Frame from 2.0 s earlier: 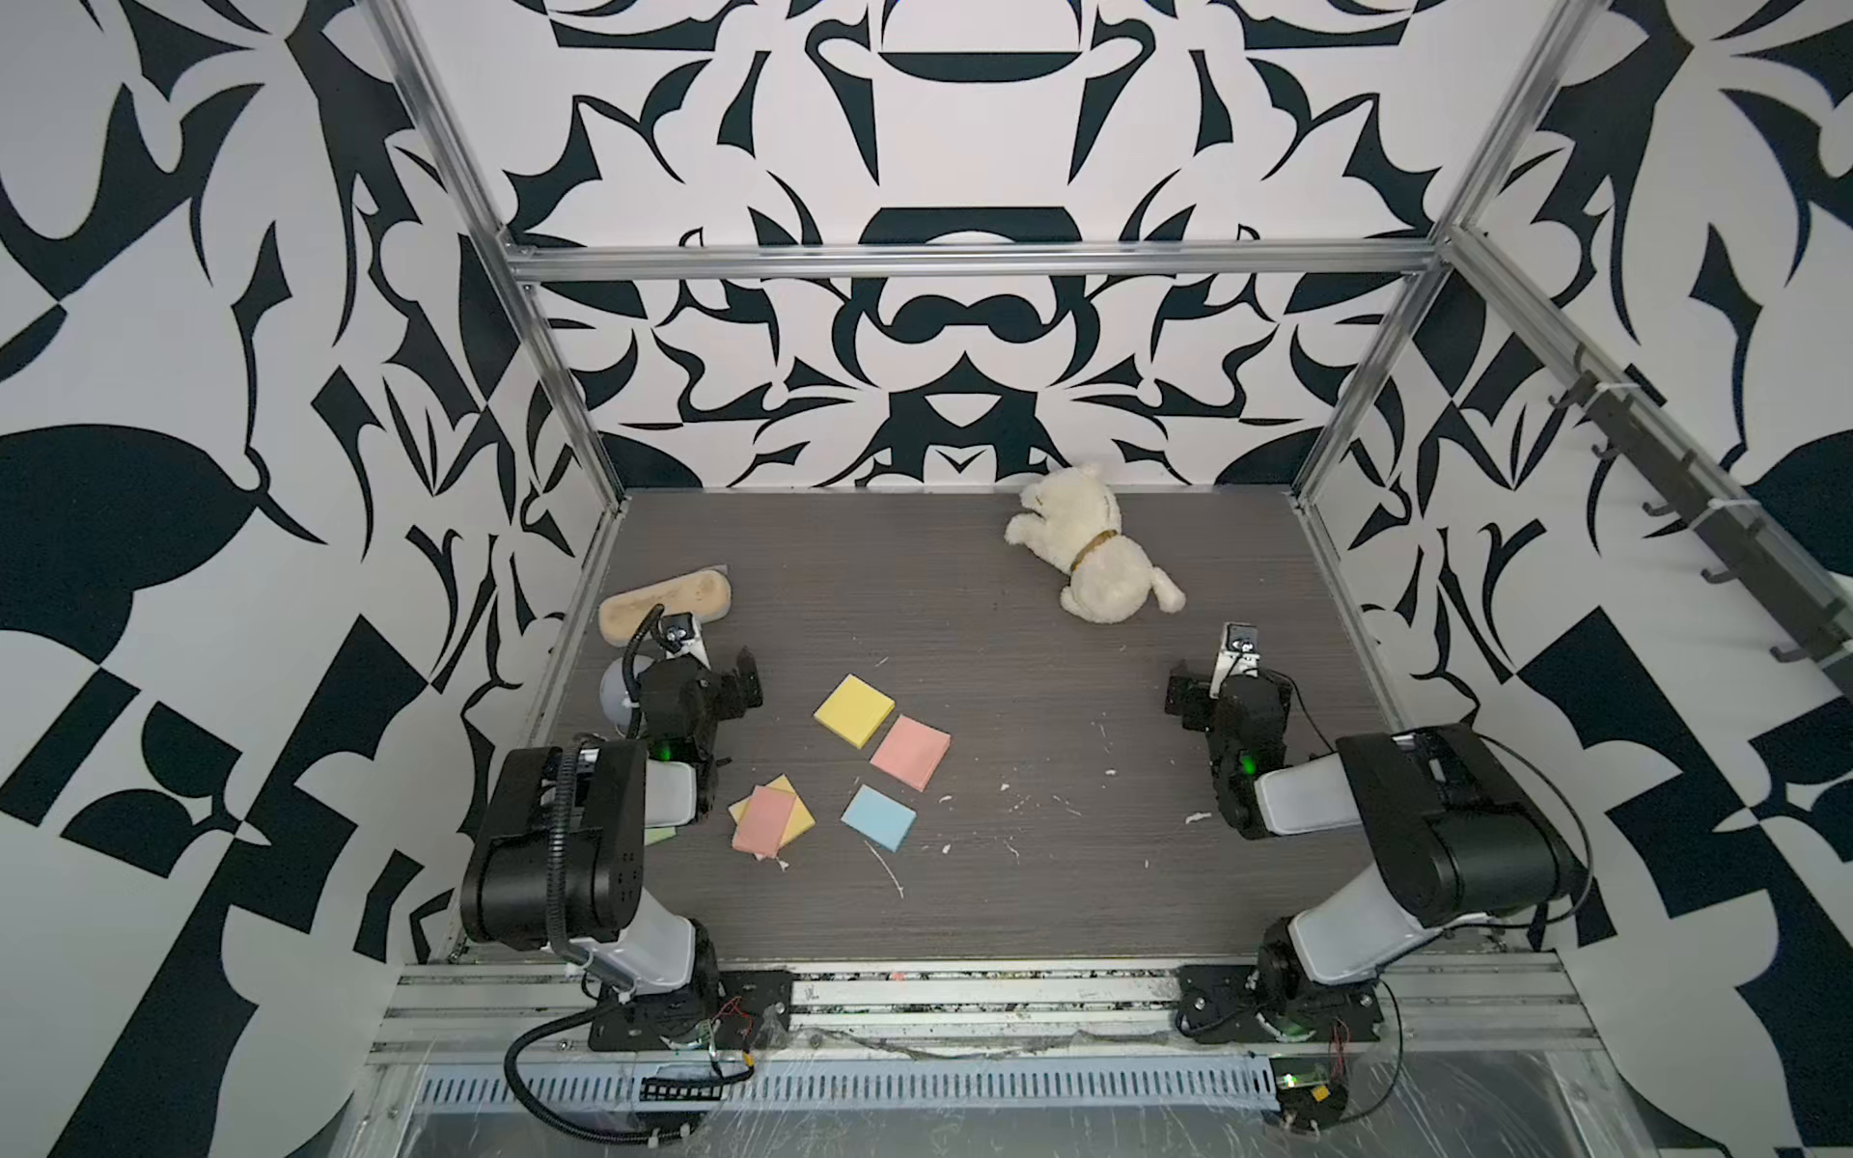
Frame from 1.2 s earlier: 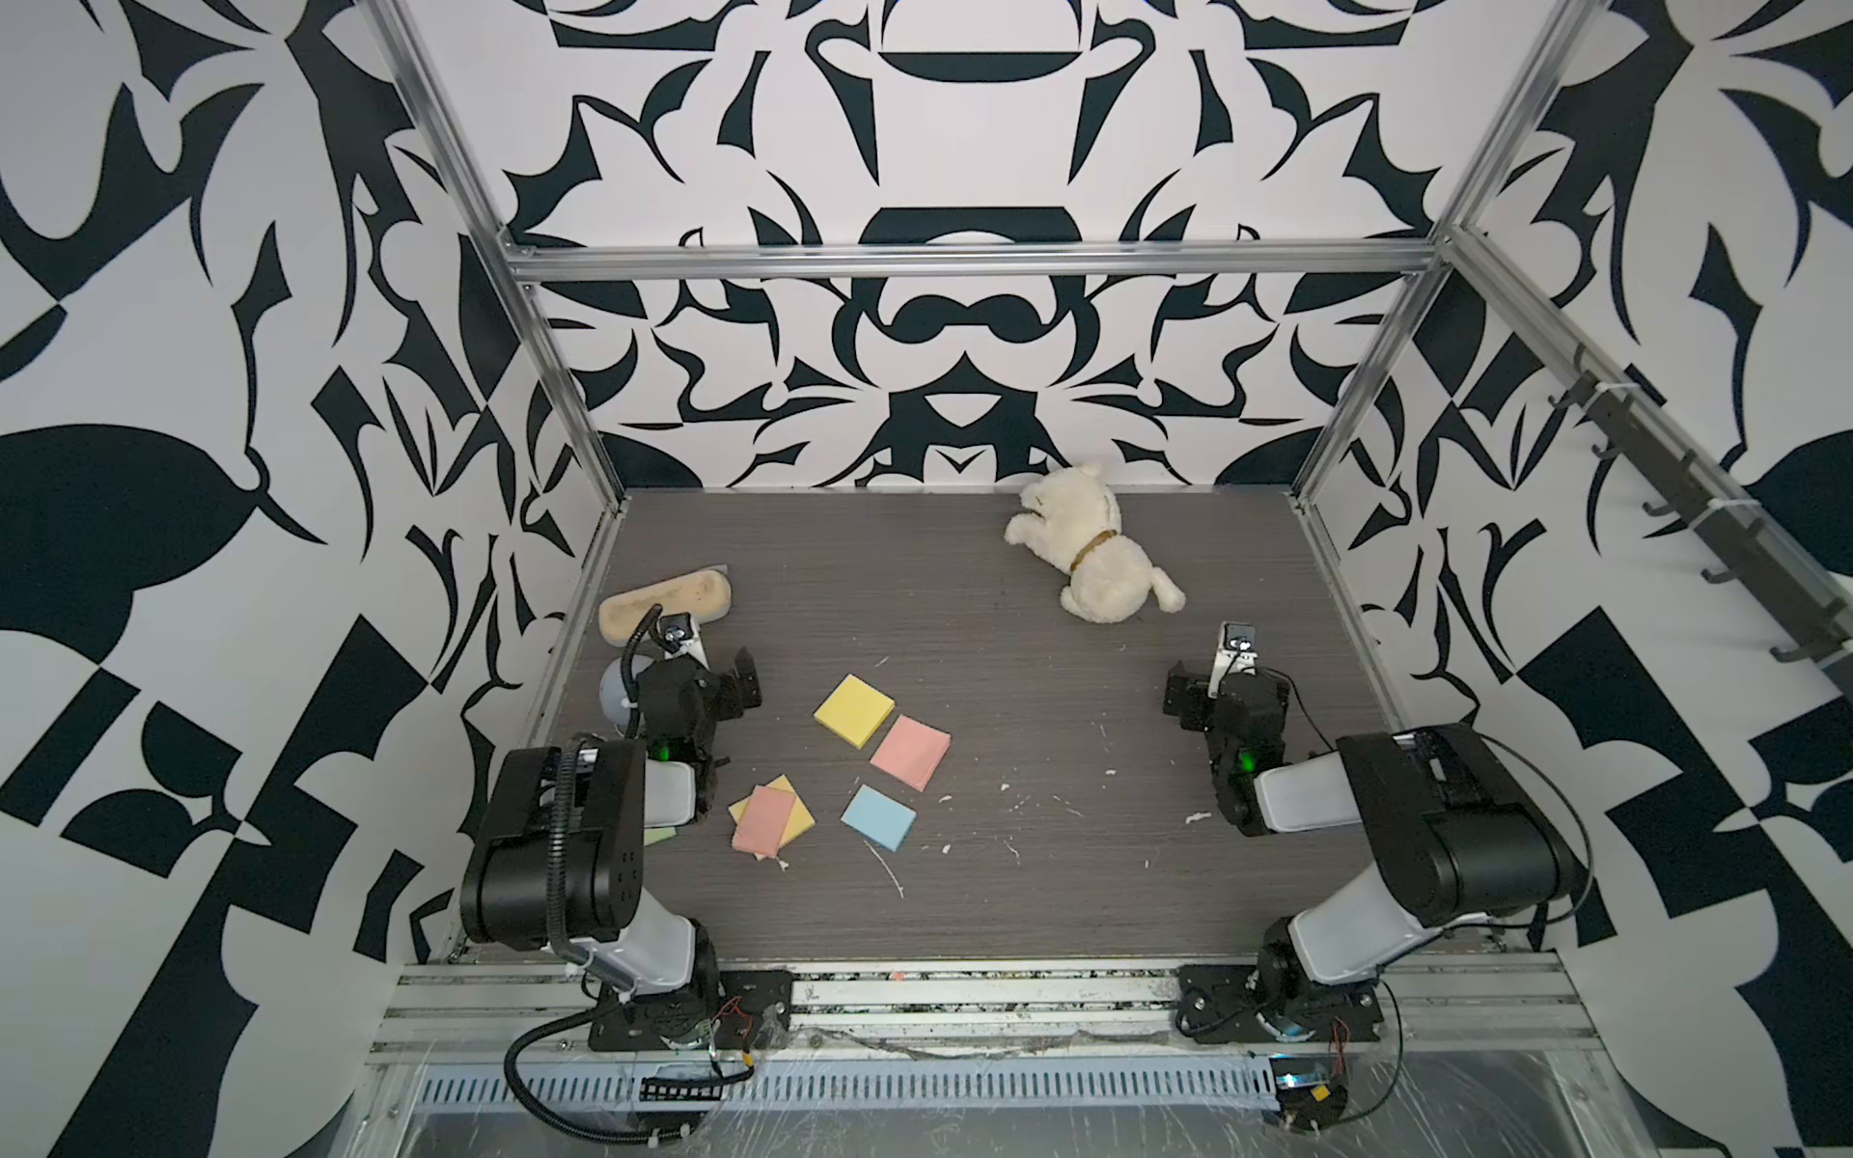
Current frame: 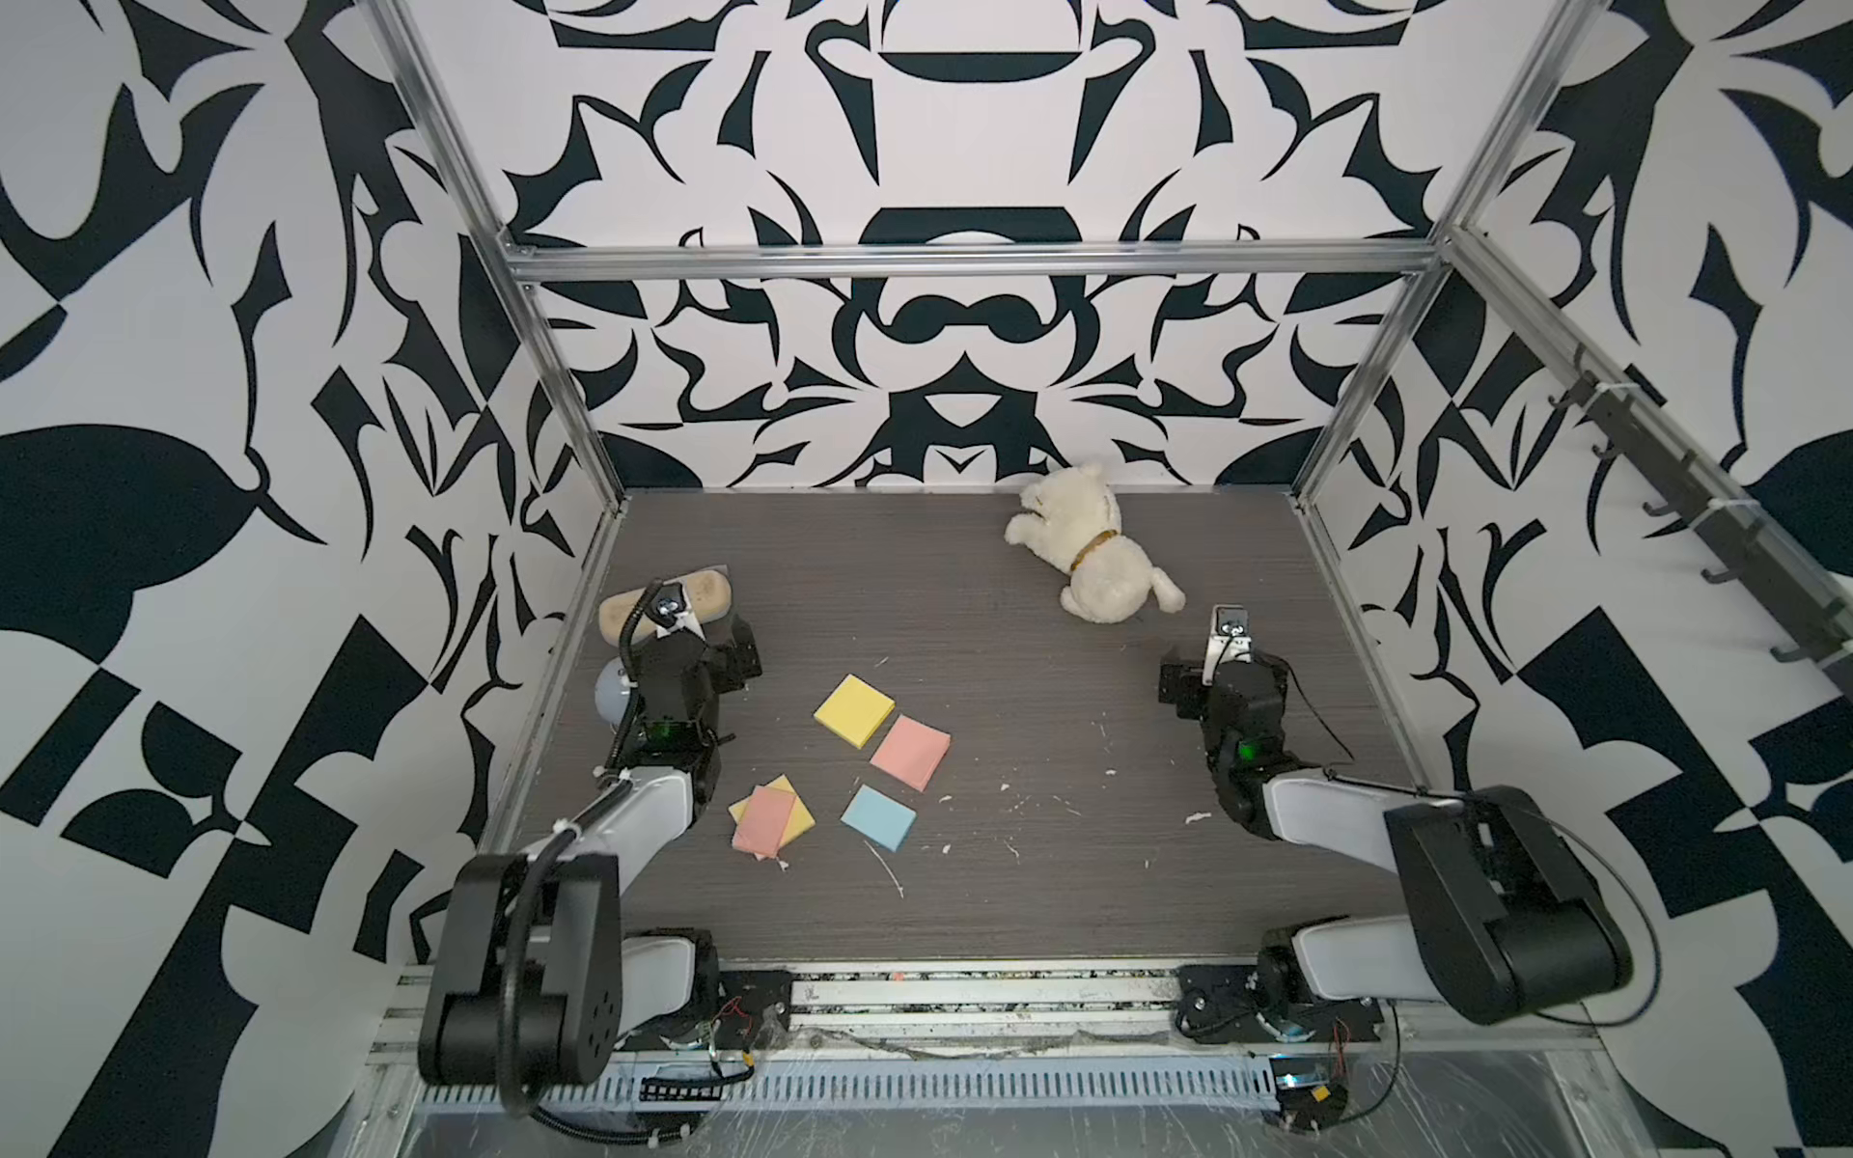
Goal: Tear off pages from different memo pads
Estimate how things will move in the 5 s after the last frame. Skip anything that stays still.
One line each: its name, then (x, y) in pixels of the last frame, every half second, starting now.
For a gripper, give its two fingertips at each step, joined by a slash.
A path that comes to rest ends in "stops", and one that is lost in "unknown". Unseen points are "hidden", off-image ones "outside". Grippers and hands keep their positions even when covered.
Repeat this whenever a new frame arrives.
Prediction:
pink memo pad: (909, 753) (909, 753) (909, 753) (909, 753) (909, 753) (911, 752) (931, 733) (993, 672) stops
pink memo page: (909, 753) (909, 753) (909, 753) (909, 753) (909, 753) (911, 752) (931, 733) (993, 672) stops
robot's left gripper: (659, 635)/(733, 619) (629, 635)/(694, 589) (781, 685)/(831, 659) (886, 766)/(921, 755) (885, 779)/(913, 767) (888, 773)/(909, 763) (859, 694)/(890, 674) (917, 671)/(943, 634) (959, 668)/(975, 648) (969, 659)/(974, 653) (958, 645)/(961, 642)
robot's right gripper: (1175, 651)/(1250, 655) (1145, 632)/(1200, 637) (984, 737)/(1015, 732) (938, 730)/(962, 731) (923, 731)/(938, 735) (925, 736)/(933, 739) (959, 723)/(960, 723) (1025, 671)/(1025, 672) (1022, 680)/(1022, 681) (1019, 682)/(1020, 684) (1018, 684)/(1026, 701)

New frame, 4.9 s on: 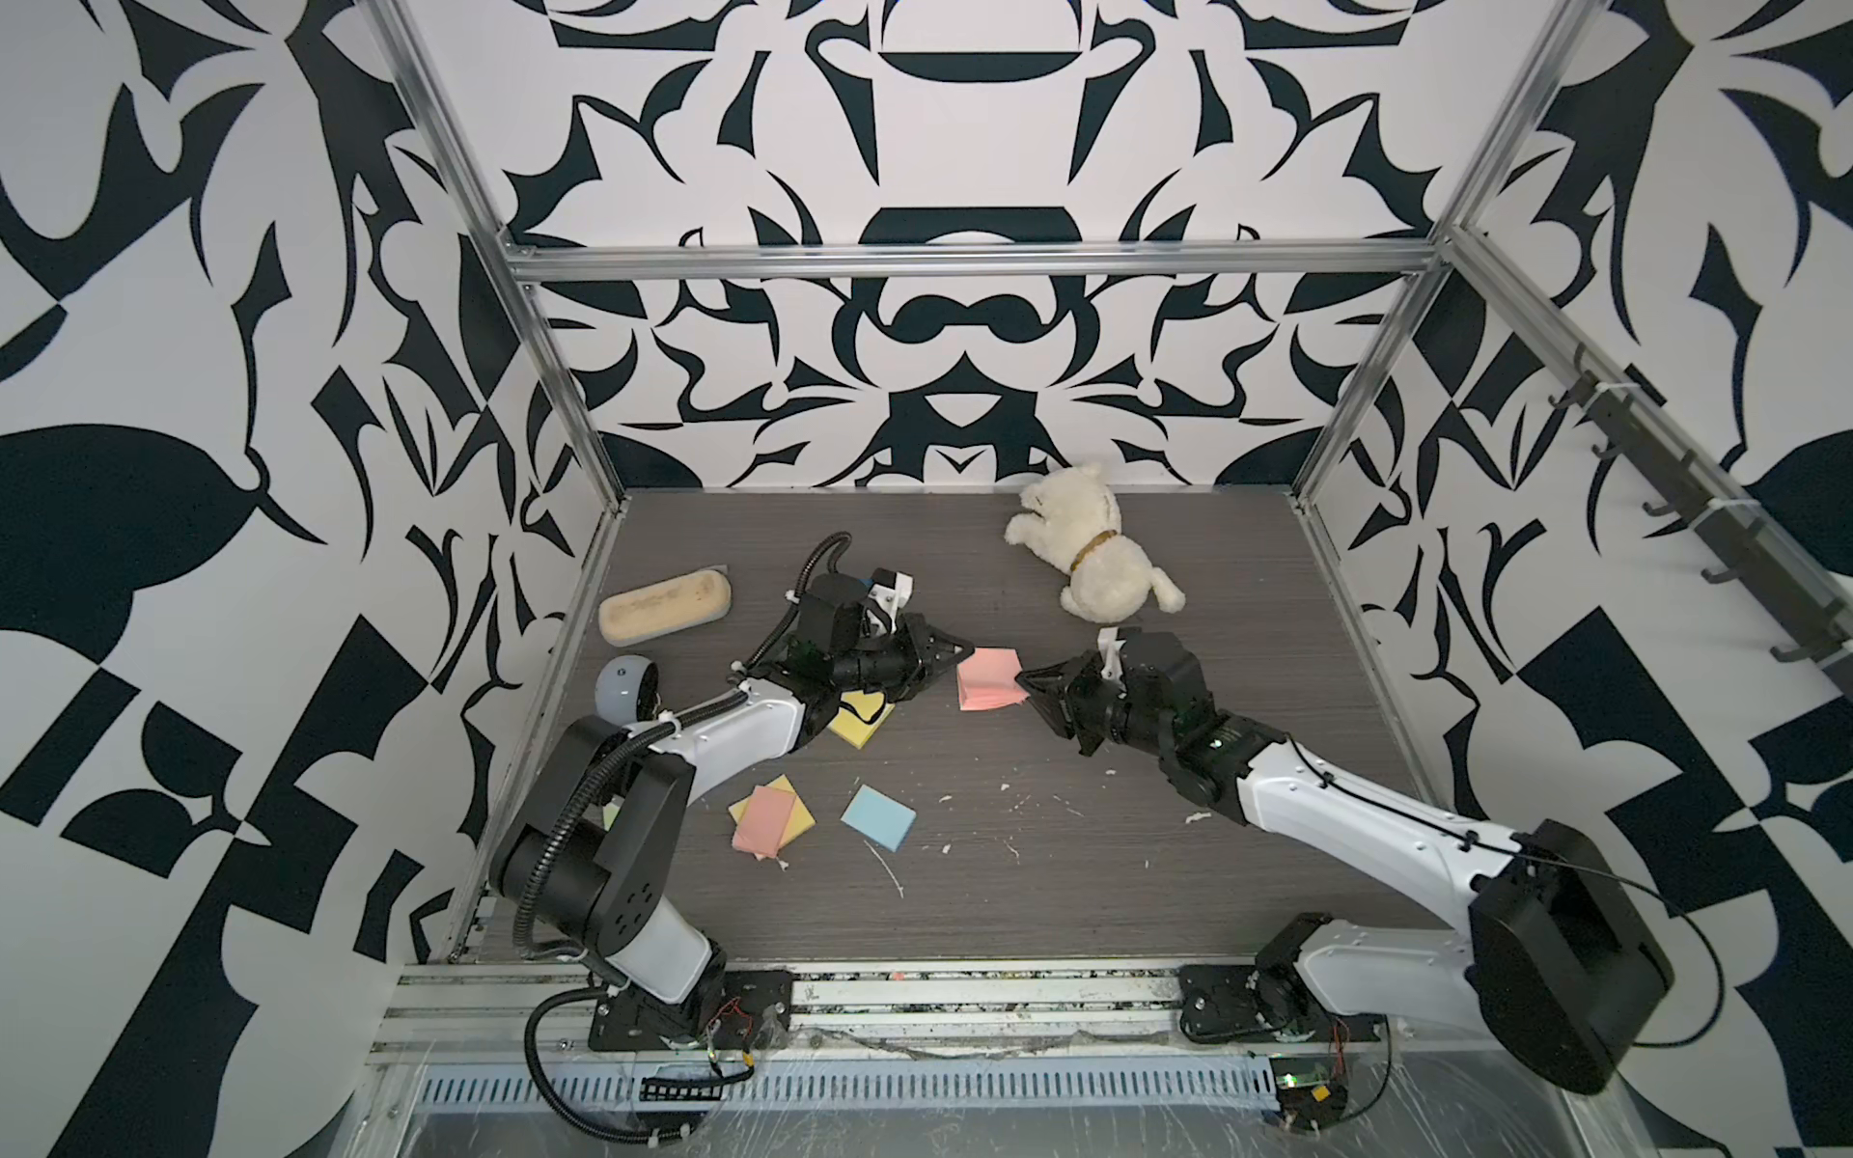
pink memo pad: (990, 677) (968, 686) (976, 725) (979, 731) stops
pink memo page: (990, 677) (968, 686) (976, 725) (979, 731) stops
robot's left gripper: (970, 651)/(973, 648) (951, 660)/(954, 658) (968, 694)/(971, 692) (976, 700)/(978, 698) (978, 703)/(981, 701) (986, 710)/(988, 708) (965, 717)/(968, 715) (968, 699)/(971, 698) stops
robot's right gripper: (1017, 679)/(1020, 686) (1008, 713)/(1040, 716) (983, 762)/(1016, 743) (984, 760)/(1015, 742) (984, 761)/(1008, 747) (991, 754)/(991, 754) (997, 749)/(1017, 744) (958, 768)/(989, 754) (962, 750)/(968, 749) (969, 749)/(975, 747) (967, 738)/(993, 733)

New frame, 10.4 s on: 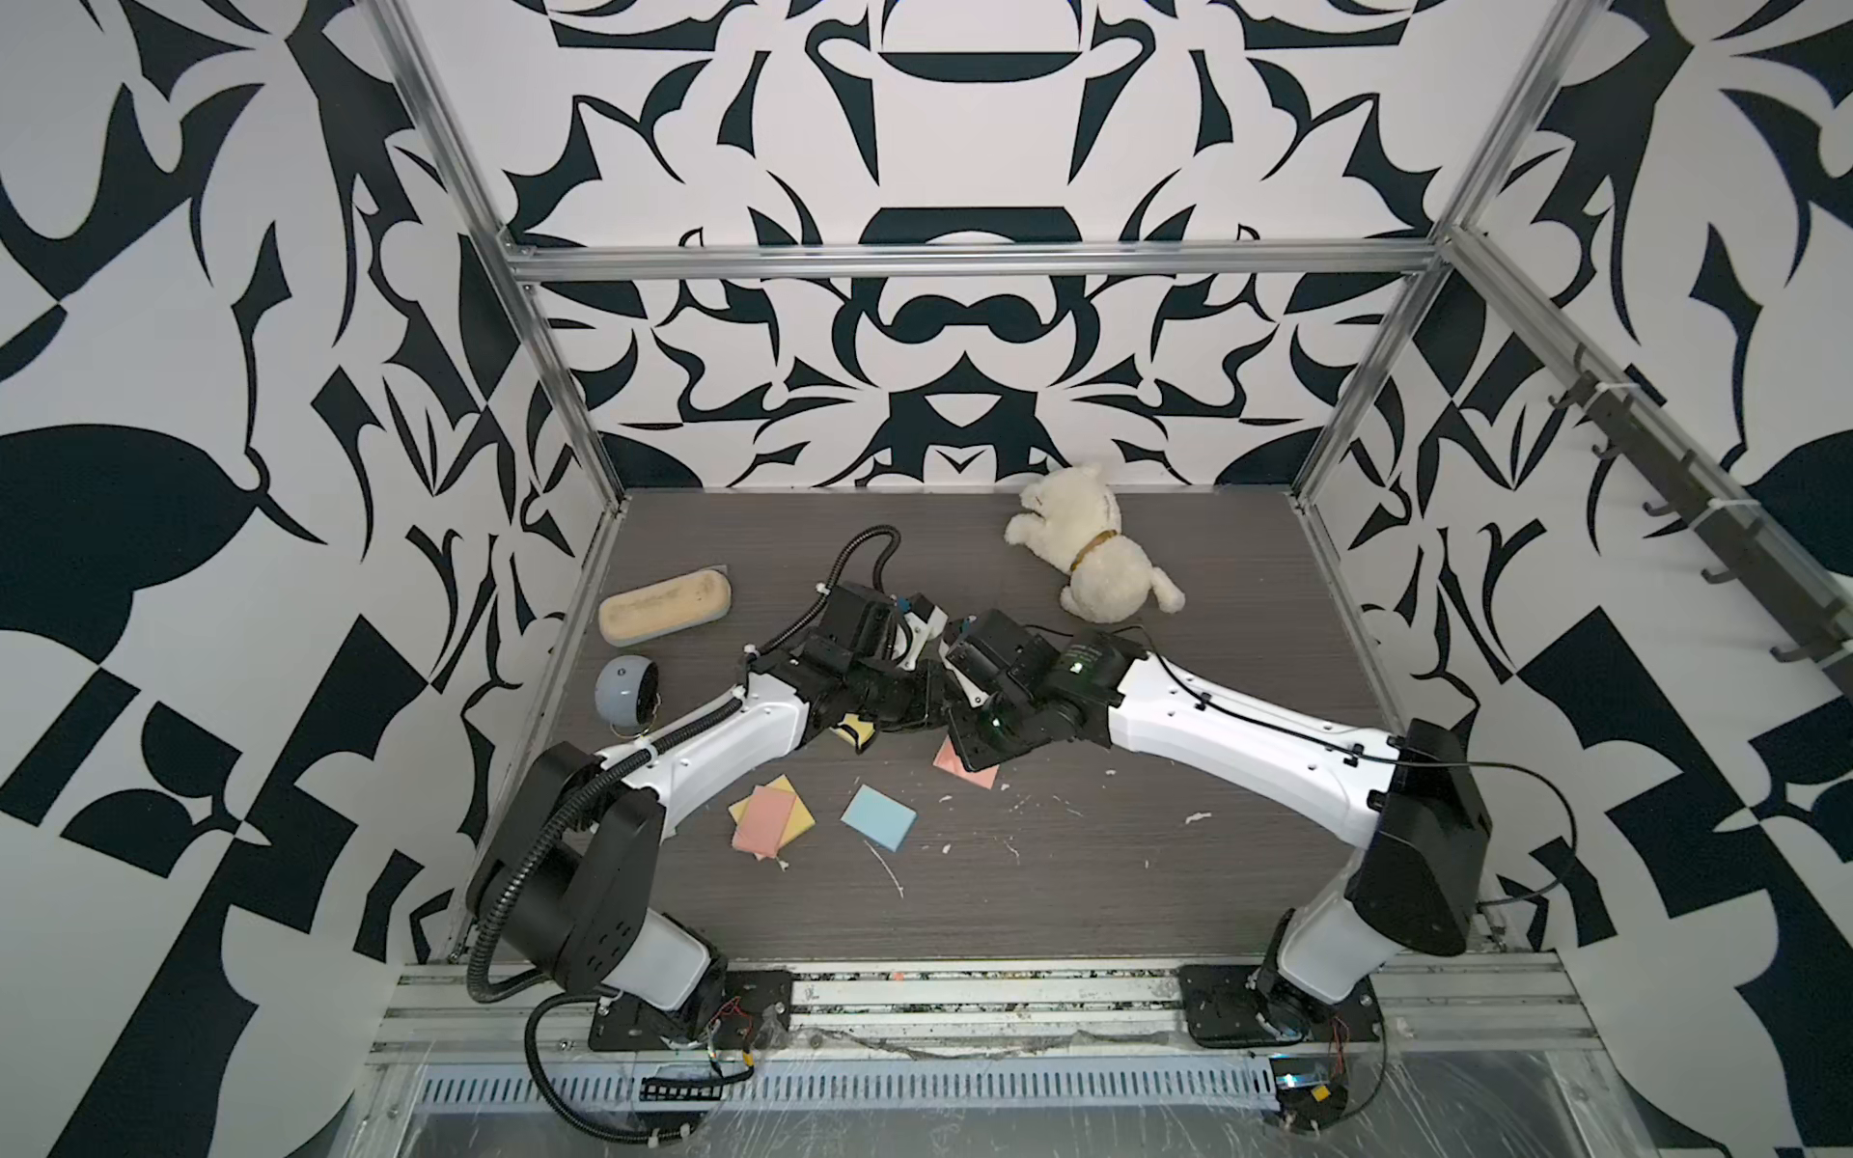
robot's right gripper: (956, 749)/(969, 745) (960, 747)/(964, 745) (962, 745)/(970, 743) (949, 751)/(975, 743) (950, 756)/(972, 749) (952, 760)/(970, 753) (948, 762)/(965, 754) (958, 761)/(965, 757) (980, 733)/(980, 733) (963, 735)/(981, 720) (1004, 716)/(1034, 703)

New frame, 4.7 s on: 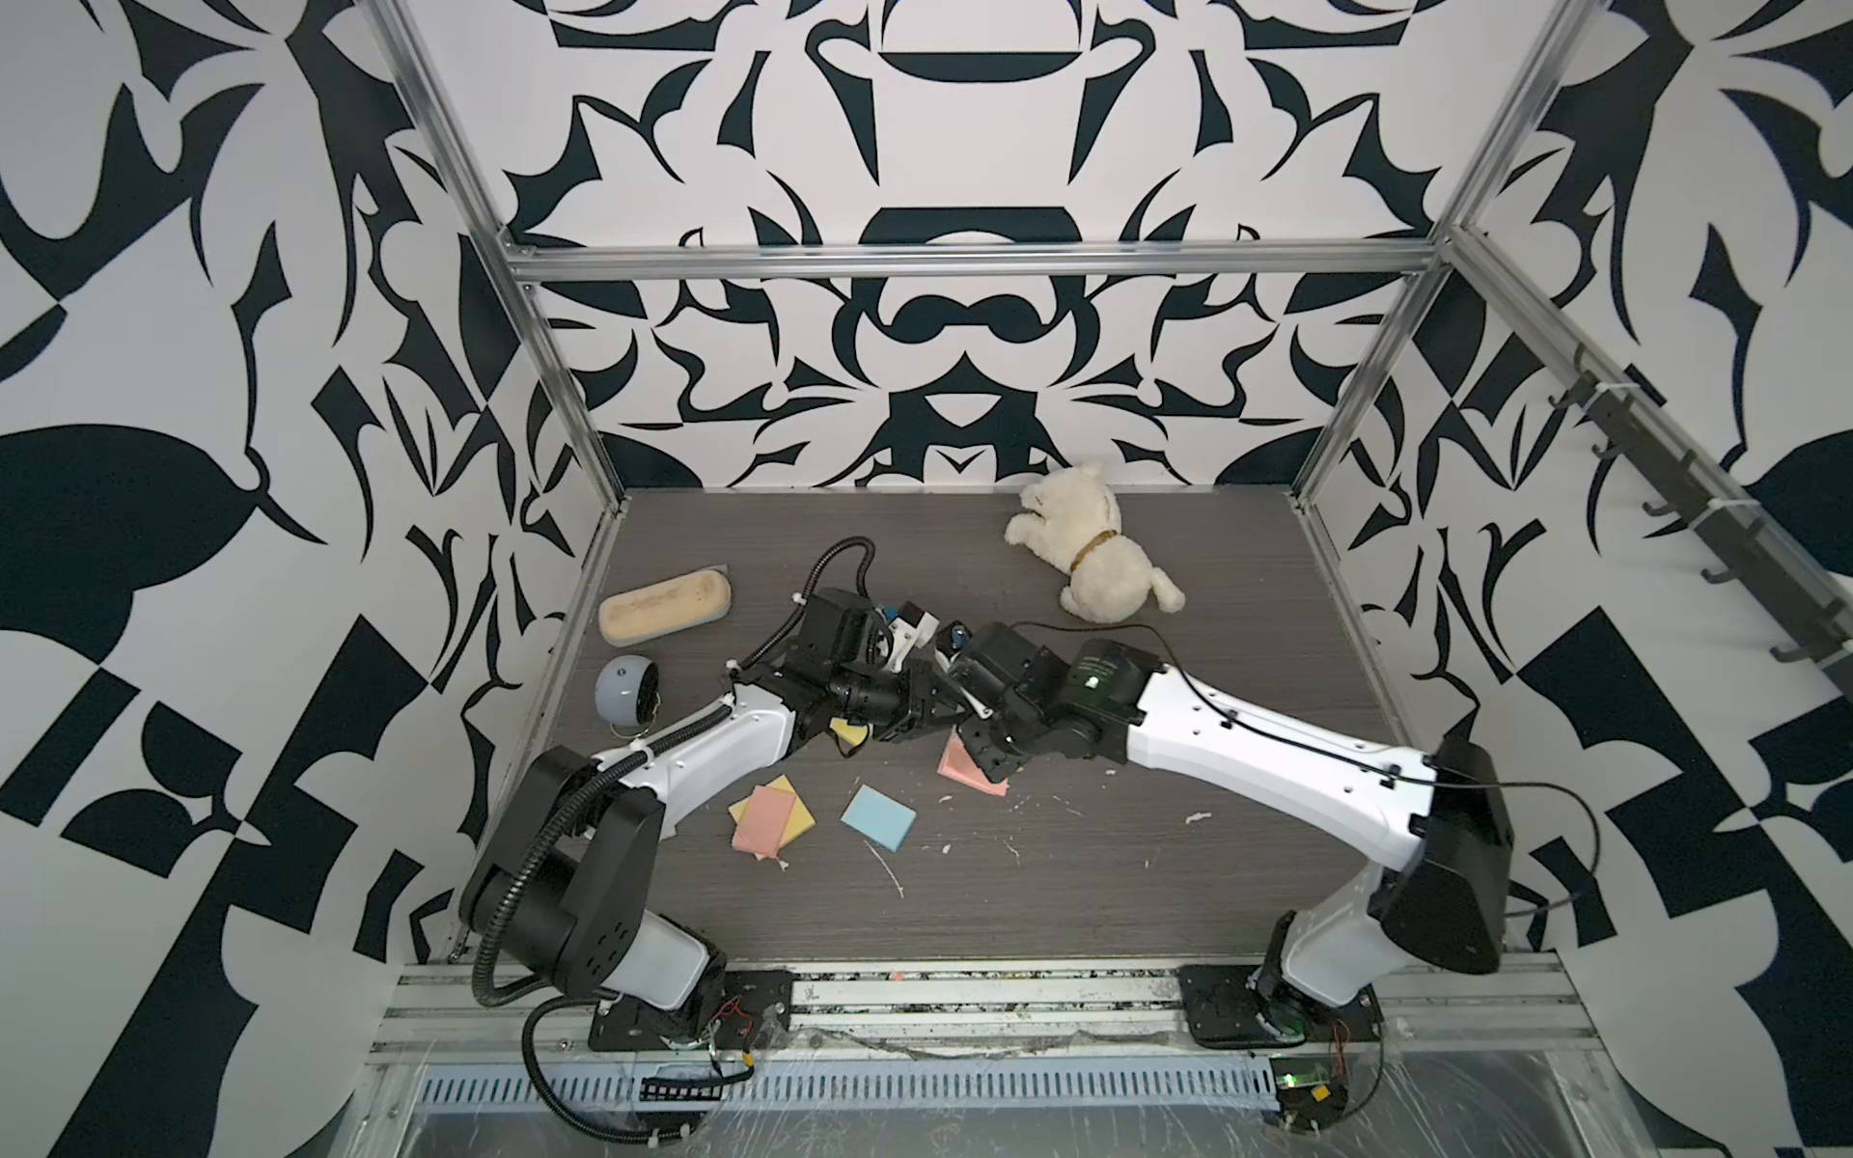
pink memo pad: (976, 758) (966, 746) (964, 751) (967, 756) (974, 765) (973, 765) (973, 764) (973, 764) (970, 764) (964, 751) (982, 712)
pink memo page: (976, 758) (966, 746) (964, 751) (967, 756) (974, 765) (973, 765) (973, 764) (973, 764) (970, 764) (964, 751) (984, 709)
robot's left gripper: (972, 713)/(974, 711) (964, 710)/(966, 709) (967, 714)/(969, 713) (968, 715)/(970, 714) (976, 723)/(978, 722) (976, 723)/(978, 722) (976, 723)/(978, 722) (977, 723)/(978, 722) (978, 721)/(980, 720) (961, 705)/(974, 697) (929, 714)/(951, 713)
robot's right gripper: (973, 741)/(998, 722) (979, 750)/(1011, 732) (971, 779)/(1003, 754) (972, 785)/(1005, 758) (978, 778)/(1004, 756) (974, 798)/(1006, 769) (980, 792)/(1005, 771) (985, 783)/(1002, 768) (981, 763)/(990, 756) (992, 741)/(992, 741) (1010, 700)/(1010, 700)

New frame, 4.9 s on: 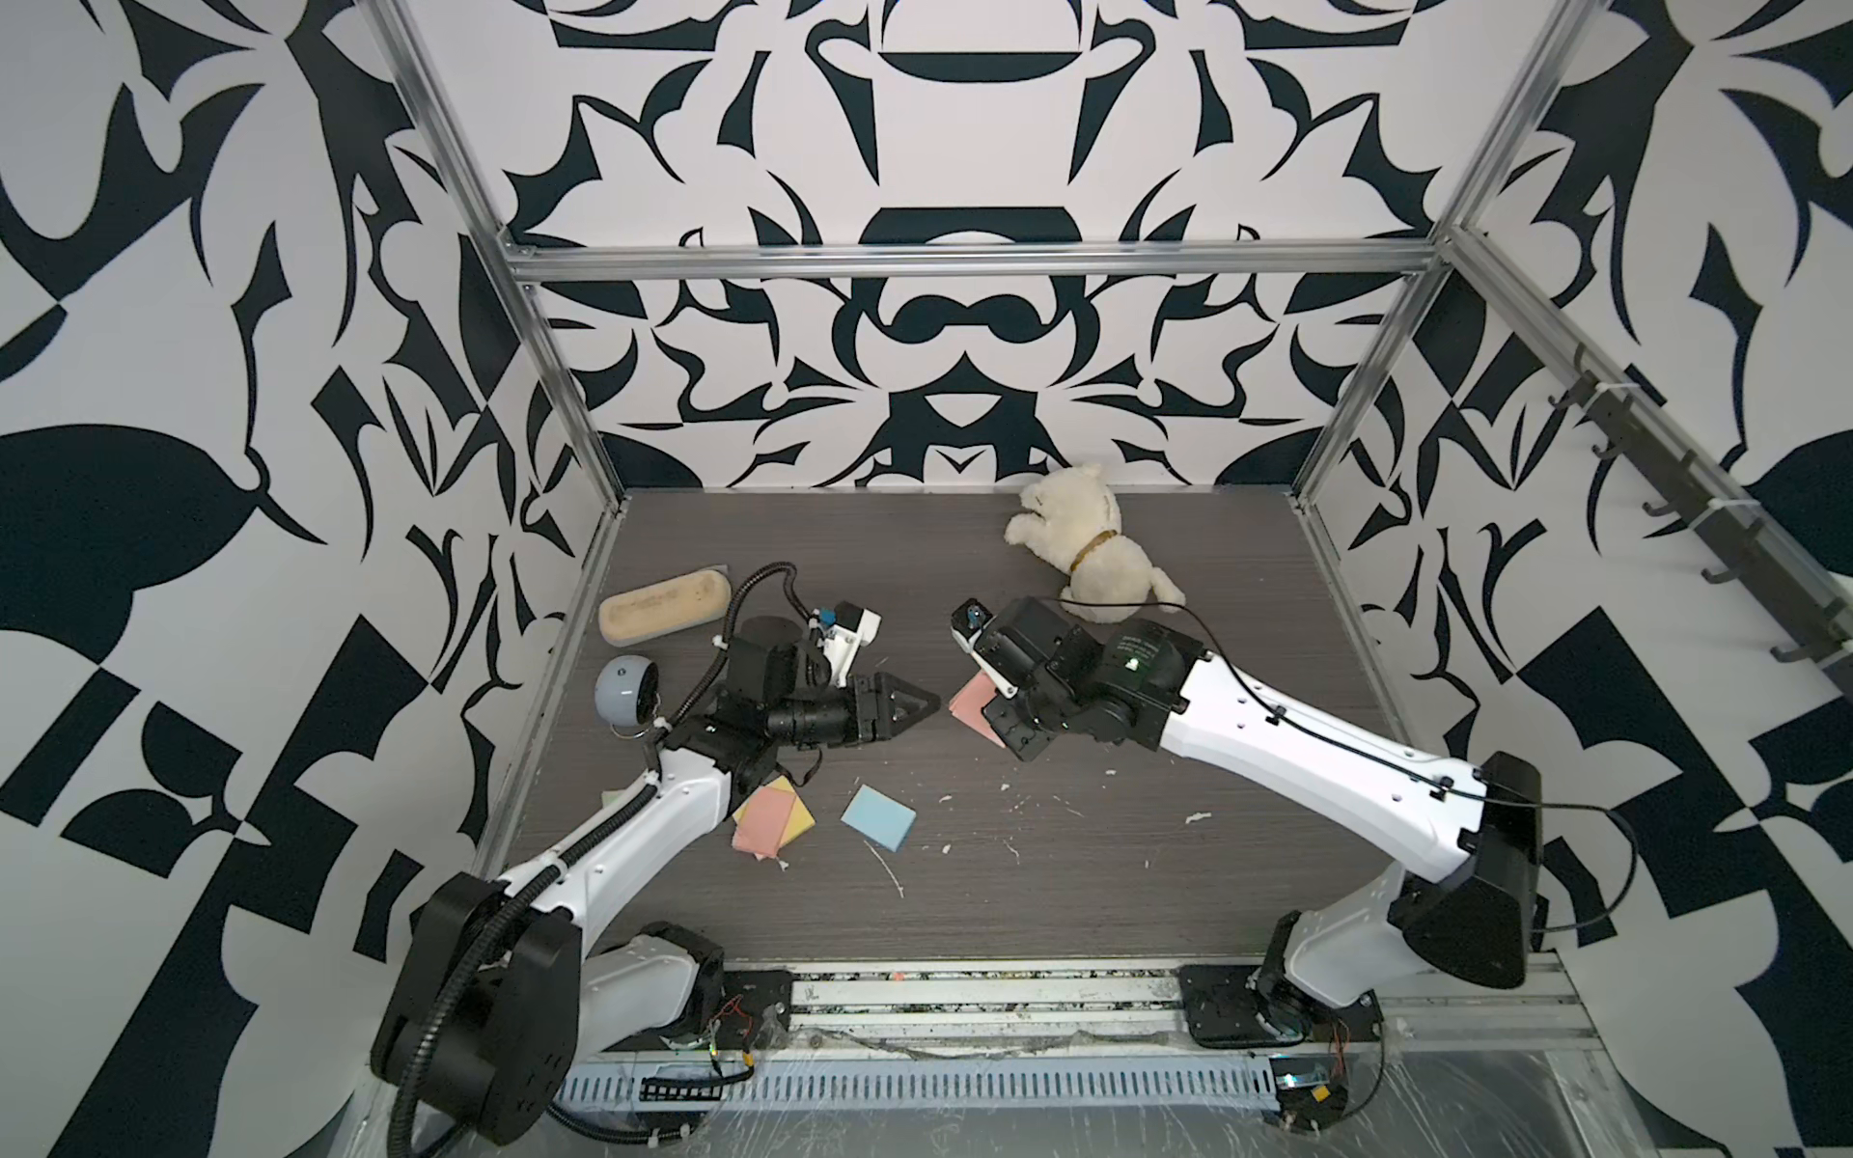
pink memo pad: (984, 709) (974, 723) (982, 709) (1028, 706) (1056, 720) (1080, 705) (1081, 686) (1075, 673) stops
pink memo page: (984, 709) (982, 707) (1041, 673) (1184, 708) (1200, 741) (1196, 747) (1196, 747) (1196, 747) (1196, 747) hidden hidden
robot's left gripper: (919, 709)/(939, 703) (946, 703)/(971, 710) (969, 706)/(970, 706) (1005, 714)/(1007, 714) (1050, 723)/(1052, 722) (1064, 716)/(1065, 715) (1075, 678)/(1077, 677) (996, 660)/(1026, 641) (857, 729)/(891, 710) (853, 846)/(882, 827) (873, 837)/(886, 828)
robot's right gripper: (1008, 704)/(1008, 704) (995, 711)/(995, 711) (1030, 676)/(1030, 676) (1212, 708)/(1212, 708) (1158, 746)/(1192, 745) (1145, 698)/(1190, 704) (1148, 696)/(1190, 704) (1097, 697)/(1136, 702) (953, 777)/(979, 771) (894, 814)/(918, 808) (892, 821)/(913, 818)

